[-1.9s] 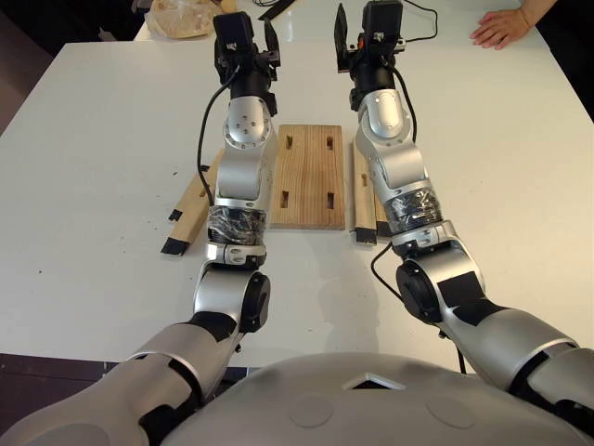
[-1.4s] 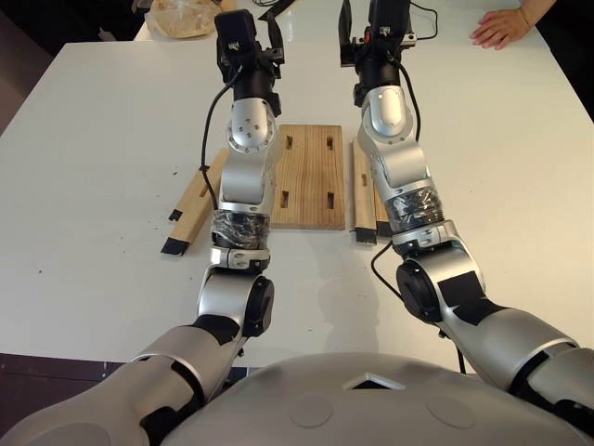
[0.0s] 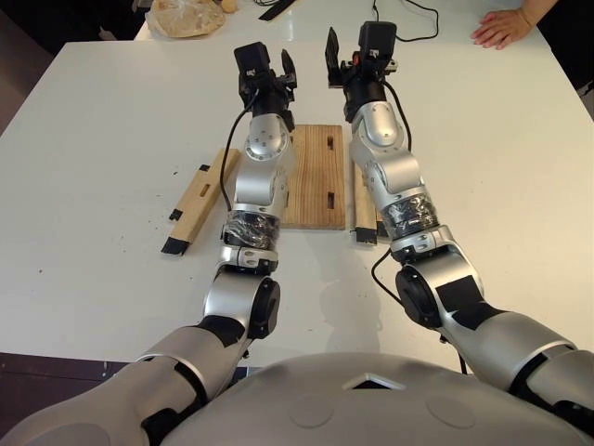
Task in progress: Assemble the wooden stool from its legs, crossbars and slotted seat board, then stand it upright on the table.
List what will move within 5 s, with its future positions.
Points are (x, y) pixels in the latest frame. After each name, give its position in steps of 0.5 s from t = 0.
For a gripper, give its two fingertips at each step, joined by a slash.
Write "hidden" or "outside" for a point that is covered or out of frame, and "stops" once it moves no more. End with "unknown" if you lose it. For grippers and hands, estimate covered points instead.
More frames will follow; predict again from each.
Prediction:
wooden leg with black tip: (202, 200) (202, 200) (202, 200) (202, 200) (207, 199) (219, 200) stops
short crossbar with two black ends: (190, 192) (190, 192) (190, 192) (190, 192) (192, 192) (196, 192) (194, 191) (185, 153) (244, 30) (303, 21) (323, 30)
left gripper: (245, 52)/(284, 48) (216, 72)/(249, 73) (155, 149)/(184, 158) (152, 186)/(179, 198) (166, 194)/(191, 207) (177, 199)/(202, 209) (178, 200)/(196, 207) (173, 167)/(187, 171) (233, 41)/(249, 42) (283, 45)/(299, 53) (297, 62)/(311, 72)
right gripper: (331, 27)/(377, 26) (330, 25)/(375, 24) (325, 31)/(371, 28) (319, 36)/(365, 32) (316, 42)/(361, 37) (311, 50)/(355, 43) (313, 52)/(357, 46) (327, 34)/(367, 40) outside (357, 0)/(385, 0) (350, 0)/(372, 0)

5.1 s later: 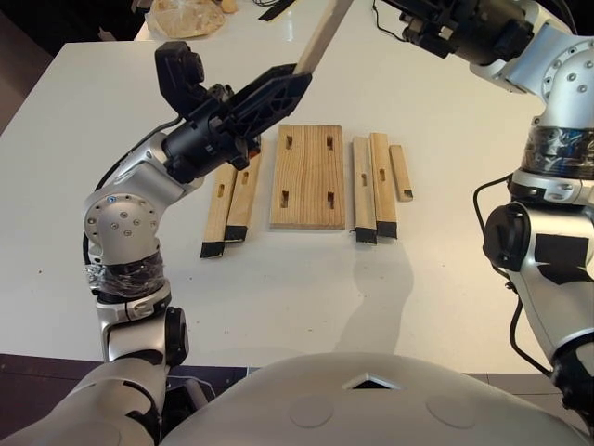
short crossbar with two black ends: (325, 32) (341, 44) (392, 70) (391, 127) (391, 152) (391, 154) (395, 153) (394, 156) stops
left gripper: (298, 64)/(312, 74) (311, 74)/(324, 88) (247, 130)/(266, 141) (257, 80)/(283, 81) (270, 59)/(300, 56) (280, 63)/(311, 61) (281, 65)/(312, 64) (282, 66)/(313, 64) (282, 66)/(314, 65) (276, 64)/(307, 63) (269, 61)/(300, 58)
right gripper: (348, 0)/(368, 0) (366, 0)/(379, 0) (386, 48)/(394, 32) (383, 117)/(386, 101) (383, 146)/(383, 130) (385, 146)/(385, 130) (389, 145)/(390, 130) (389, 148)/(390, 133) (389, 151)/(390, 137) (388, 159)/(392, 139) (387, 142)/(394, 117)

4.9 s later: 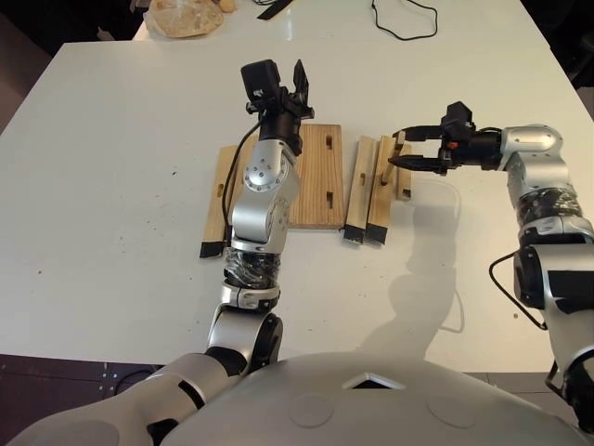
left gripper: (269, 61)/(300, 59) (269, 59)/(299, 55) (267, 60)/(297, 55) (264, 61)/(295, 56) (261, 62)/(292, 57) (257, 63)/(287, 57) (246, 50)/(279, 38) (247, 52)/(279, 39) (249, 54)/(281, 41) (274, 57)/(306, 45) (288, 59)/(320, 48)
right gripper: (387, 160)/(393, 135) (387, 79)/(403, 54) (387, 36)/(412, 26) (374, 55)/(400, 42) (360, 74)/(387, 58) (362, 65)/(391, 50) (371, 187)/(390, 165) (376, 206)/(393, 184) (380, 180)/(402, 164) (375, 196)/(402, 184) (374, 208)/(402, 199)

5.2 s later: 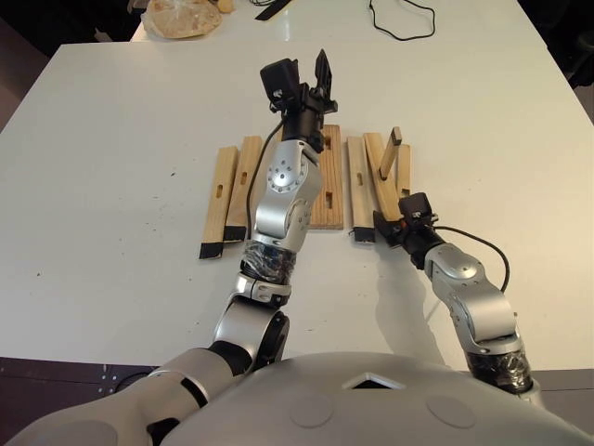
wooden leg with black tip: (383, 183) (382, 175) (395, 84) (401, 16) (389, 13) (350, 43) (336, 42) (329, 33) (226, 131) (236, 154) (243, 163)
short crossbar with two black ends: (391, 153) (392, 144) hidden hidden hidden (397, 6) (368, 4) (332, 2) (286, 115) (294, 153) (302, 160)
short crossbar with black patch: (404, 172) (405, 166) (408, 161) stops
left gripper: (292, 59)/(323, 48) (297, 77)/(325, 68) outside outside (260, 0)/(292, 0) (275, 0)/(302, 0) (255, 0)/(285, 0) (226, 0)/(260, 0) (229, 98)/(243, 123) (249, 128)/(258, 159) (255, 139)/(263, 169)
right gripper: (374, 211)/(402, 203) (379, 198)/(403, 190) (393, 109)/(412, 106) (401, 49)/(420, 44) (400, 58)/(423, 42) (390, 112)/(408, 87) (386, 119)/(399, 95) (384, 111)/(394, 91) (387, 116)/(400, 111) (390, 115)/(406, 111) (391, 120)/(407, 116)

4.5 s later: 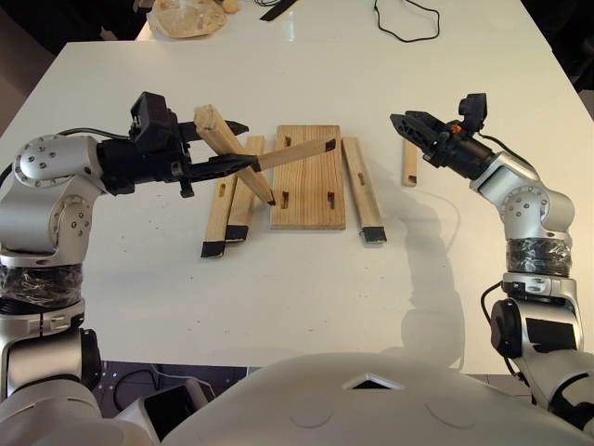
slotted wooden seat board: (308, 176) (313, 179) (317, 182) (322, 186) (322, 181) (323, 176) (324, 172) (328, 170) stops
wooden leg with black tip: (363, 189) (364, 189) (366, 189) (368, 189) (372, 187) (376, 185) stops
wooden leg with black tip: (236, 154) (243, 163) (250, 172) (257, 181) (263, 174) (270, 167) (275, 161) stops
short crossbar with two black ends: (294, 153) (302, 160) (310, 168) (317, 175) (322, 173) (326, 172) (330, 170) (332, 167) stops
left gripper: (249, 128)/(258, 159) (255, 139)/(263, 169) (262, 149)/(268, 179) (268, 160)/(273, 190) (277, 155)/(278, 184) (285, 151)/(283, 179) (291, 143)/(288, 172) (291, 117)/(297, 156) (272, 129)/(285, 163) (240, 165)/(261, 184) (209, 201)/(236, 206)
right gripper: (390, 115)/(406, 111) (391, 120)/(407, 116) (392, 124)/(409, 120) (394, 128)/(410, 125) (371, 150)/(389, 141) (348, 173)/(368, 158) (330, 191)/(350, 171) (330, 193)/(349, 170) (340, 193)/(358, 169) (355, 191)/(374, 169) (370, 189)/(391, 168)

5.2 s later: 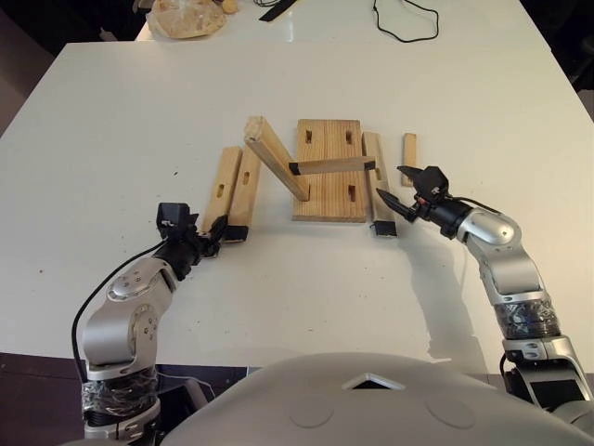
wooden leg with black tip: (221, 201) hidden hidden hidden hidden (404, 74) (404, 81) (408, 72) (450, 16) (426, 85) (400, 144)
left gripper: (196, 216)/(226, 215) outside outside outside outside (300, 134)/(322, 176) (303, 140)/(325, 180) (310, 137)/(335, 181) (296, 110)/(318, 152) (254, 81)/(279, 106) (229, 67)/(257, 80)
right gripper: (376, 189)/(397, 167) outside outside outside outside (392, 49)/(371, 17) (388, 67)/(371, 33) (400, 45)/(386, 14) outside outside (372, 153)/(376, 130)

